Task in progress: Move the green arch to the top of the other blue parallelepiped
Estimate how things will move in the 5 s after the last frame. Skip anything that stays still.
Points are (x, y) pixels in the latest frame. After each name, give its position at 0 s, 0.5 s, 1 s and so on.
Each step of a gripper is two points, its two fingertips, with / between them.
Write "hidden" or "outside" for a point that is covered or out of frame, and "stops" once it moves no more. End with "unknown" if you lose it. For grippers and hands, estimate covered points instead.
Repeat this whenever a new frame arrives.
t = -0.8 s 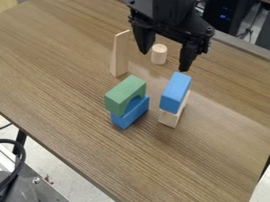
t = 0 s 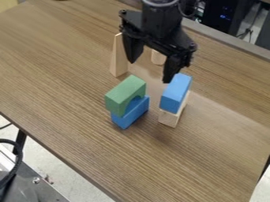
green arch block: (125, 95) (125, 95) (125, 95) (121, 94) (128, 83) (137, 70) (151, 64) (173, 68) (177, 70) (176, 73) (174, 77)
black robot gripper: (132, 63)/(166, 83) (118, 72)/(149, 92) (106, 80)/(136, 99) (105, 88)/(130, 104) (113, 80)/(137, 93) (123, 67)/(147, 80) (138, 61)/(162, 73) (159, 66)/(185, 78) (163, 69)/(189, 80) (162, 72)/(187, 83) (160, 76)/(185, 87)

